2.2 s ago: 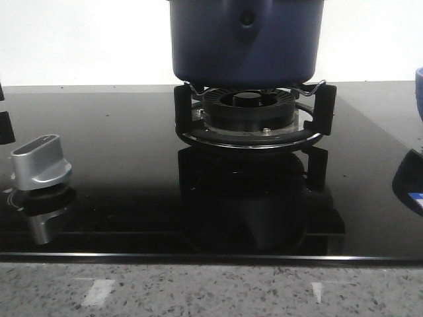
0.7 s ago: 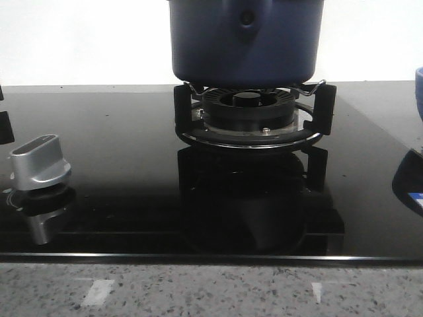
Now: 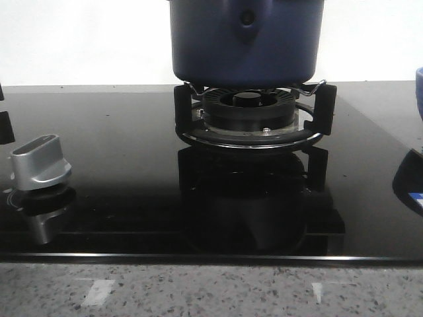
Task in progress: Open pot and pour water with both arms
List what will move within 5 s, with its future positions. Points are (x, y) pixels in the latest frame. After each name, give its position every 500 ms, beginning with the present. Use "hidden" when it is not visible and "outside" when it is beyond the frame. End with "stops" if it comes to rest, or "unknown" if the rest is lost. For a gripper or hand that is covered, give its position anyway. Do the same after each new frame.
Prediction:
dark blue pot: (246, 42) (246, 42) (246, 42) (246, 42) (246, 42) (251, 43) (256, 43) (260, 43) stops

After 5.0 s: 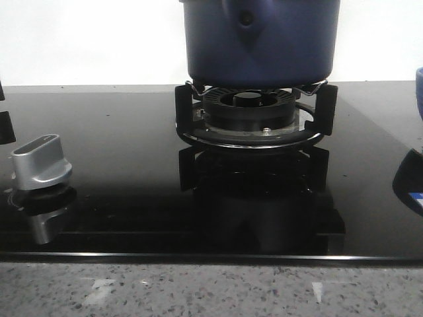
blue bowl: (419, 93) (419, 93) (419, 93) (415, 99) (408, 67) hidden hidden hidden hidden hidden hidden

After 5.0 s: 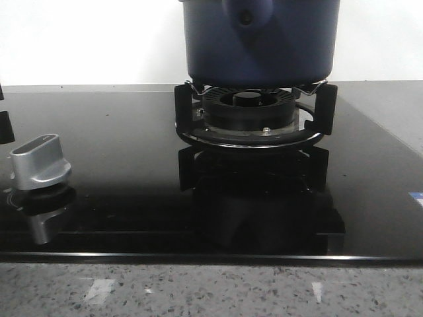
blue bowl: hidden hidden hidden hidden hidden (412, 71) (413, 95) (414, 101) stops

